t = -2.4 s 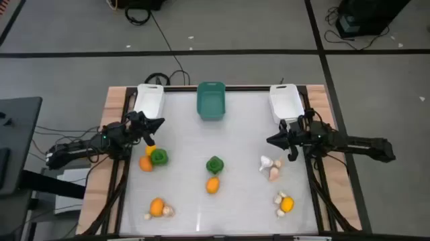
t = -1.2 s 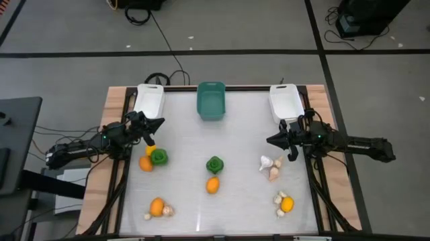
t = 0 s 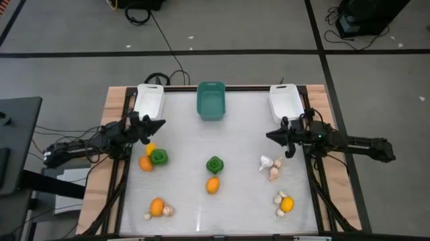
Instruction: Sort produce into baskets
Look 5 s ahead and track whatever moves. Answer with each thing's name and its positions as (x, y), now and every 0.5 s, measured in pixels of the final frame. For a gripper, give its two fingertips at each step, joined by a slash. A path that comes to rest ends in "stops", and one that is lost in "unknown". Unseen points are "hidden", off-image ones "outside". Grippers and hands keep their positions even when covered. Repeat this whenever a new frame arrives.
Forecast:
green bell pepper: (159, 157) (159, 157) (159, 157) (159, 157) (166, 157) (174, 154) (177, 153) (177, 154) (181, 147) (196, 113) (207, 101)
orange fruit: (146, 163) (146, 163) (146, 163) (146, 163) (143, 165) (144, 166) (149, 165) stops
robot's left gripper: (167, 122)/(167, 122) (176, 134)/(176, 134) (167, 134)/(168, 140) (161, 149)/(163, 164) (156, 151)/(159, 167) (161, 151)/(166, 166) (178, 141)/(180, 158) (177, 145)/(178, 162) (181, 144)/(182, 158) (197, 104)/(203, 118) (205, 94)/(214, 105)
robot's right gripper: (267, 133)/(266, 132) (280, 109)/(280, 109) (269, 108)/(268, 104) (243, 116)/(247, 106) (240, 119)/(244, 107) (240, 118)/(245, 106) (239, 120)/(244, 107) (240, 120)/(245, 108) (240, 118)/(244, 109) (241, 117)/(245, 110) (241, 119)/(246, 113)

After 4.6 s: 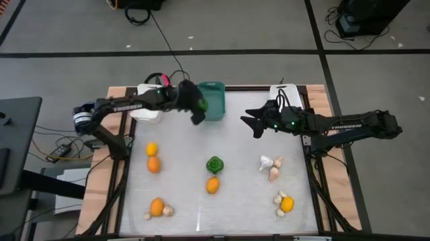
green bell pepper: (200, 105) (208, 102) (209, 105) (208, 107) (208, 108) (208, 108) hidden hidden hidden (208, 108) (208, 108)
green bell pepper: (215, 165) (215, 165) (215, 165) (215, 165) (215, 165) (215, 165) (215, 153) (216, 139) (216, 125) (211, 92) (213, 95)
robot's left gripper: (199, 99)/(207, 111) (207, 94)/(215, 105) (207, 98)/(216, 109) (217, 104)/(218, 119) (214, 145)/(209, 161) (224, 159)/(214, 175) (221, 158)/(212, 174) (220, 148)/(217, 162) (218, 115)/(218, 130) (209, 82)/(215, 93) (207, 83)/(215, 96)
robot's right gripper: (241, 118)/(245, 112) (241, 117)/(246, 112) (242, 115)/(248, 110) (243, 112)/(249, 107) (244, 120)/(250, 115) (245, 128)/(251, 124) (246, 131)/(252, 127) (246, 130)/(253, 126) (250, 129)/(256, 125) (251, 124)/(258, 120) (250, 123)/(257, 119)

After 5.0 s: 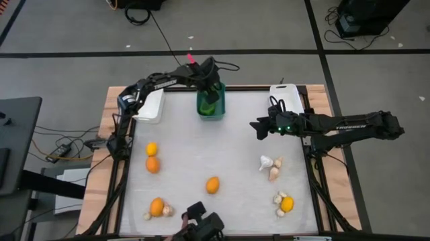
yellow lemon: (152, 149) (152, 149) (152, 149) (152, 149) (152, 149) (152, 149) (152, 149) (152, 148) (155, 135) (157, 113) (154, 103)
robot's left gripper: (207, 83)/(215, 96) (206, 75)/(214, 87) (212, 87)/(218, 99) (206, 105)/(210, 117) (187, 116)/(193, 127) (152, 134)/(162, 142) (146, 144)/(157, 151) (149, 148)/(158, 154) (157, 139)/(165, 145) (153, 101)/(162, 105) (150, 92)/(159, 94)
robot's right gripper: (250, 123)/(257, 119) (251, 119)/(258, 115) (251, 132)/(258, 128) (256, 151)/(264, 147) (258, 159)/(267, 155) (254, 151)/(262, 148) (254, 151)/(262, 147) (254, 150)/(262, 145) (252, 147)/(260, 143) stops

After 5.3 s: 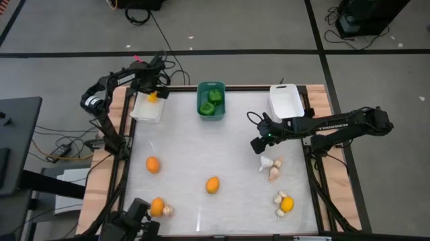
orange fruit: (153, 165) (153, 165) (153, 165) (153, 165) (153, 165) hidden hidden (155, 153) (151, 131) (145, 108) (148, 109)
robot's left gripper: (148, 94)/(159, 97) (147, 91)/(158, 97) (157, 126)/(169, 130) (149, 155)/(162, 158) (142, 163)/(156, 165) (151, 167)/(164, 169) (154, 163)/(167, 165) (158, 161)/(168, 162) (150, 129)/(160, 129) (141, 104)/(152, 105) (144, 105)/(156, 106)
robot's right gripper: (252, 145)/(260, 141) (252, 144)/(259, 139) (251, 144)/(258, 140) (250, 146)/(257, 140) (250, 146)/(256, 141) (250, 146)/(256, 141) (250, 145)/(256, 139) (248, 142)/(254, 136) (248, 136)/(254, 131) stops

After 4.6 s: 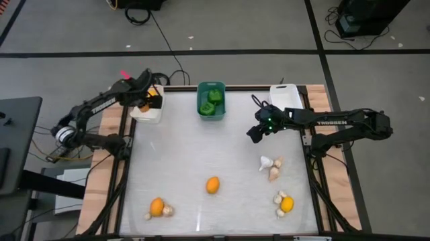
orange fruit: (157, 207) (157, 207) (157, 207) (157, 207) (157, 207) (157, 207) hidden hidden (143, 223) (141, 225) (140, 227)
robot's left gripper: (141, 104)/(152, 105) (143, 104)/(156, 106) (146, 96)/(159, 100) (160, 119)/(171, 126) (168, 155)/(178, 164) (160, 182)/(170, 191) (158, 205)/(167, 214) (152, 208)/(164, 220) (154, 207)/(163, 222) (148, 210)/(155, 228) (146, 216)/(155, 232)
robot's right gripper: (246, 135)/(253, 130) (246, 136)/(253, 132) (246, 136)/(253, 132) (245, 135)/(252, 131) (245, 136)/(252, 131) (245, 135)/(252, 130) (245, 135)/(252, 130) (246, 139)/(252, 134) (237, 143)/(243, 139) stops

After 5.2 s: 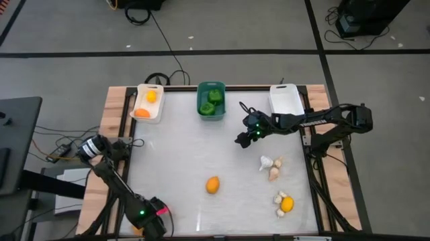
orange fruit: (139, 228) hidden hidden hidden hidden (153, 102) stops
robot's left gripper: (137, 215)/(146, 232) (137, 213)/(144, 229) (137, 207)/(143, 220) (146, 171)/(153, 183) (157, 126)/(165, 137) (154, 99)/(163, 107) (148, 101)/(159, 108) (146, 94)/(160, 102) (153, 91)/(167, 99) (177, 99)/(189, 108) (199, 124)/(207, 136)
robot's right gripper: (235, 142)/(240, 138) (234, 146)/(240, 142) (234, 146)/(240, 142) (233, 147)/(239, 143) (233, 146)/(239, 141) (233, 143)/(239, 139) (234, 139)/(241, 136) (234, 140)/(240, 137) (236, 140)/(242, 137) (264, 144)/(272, 141) (258, 151)/(265, 146)

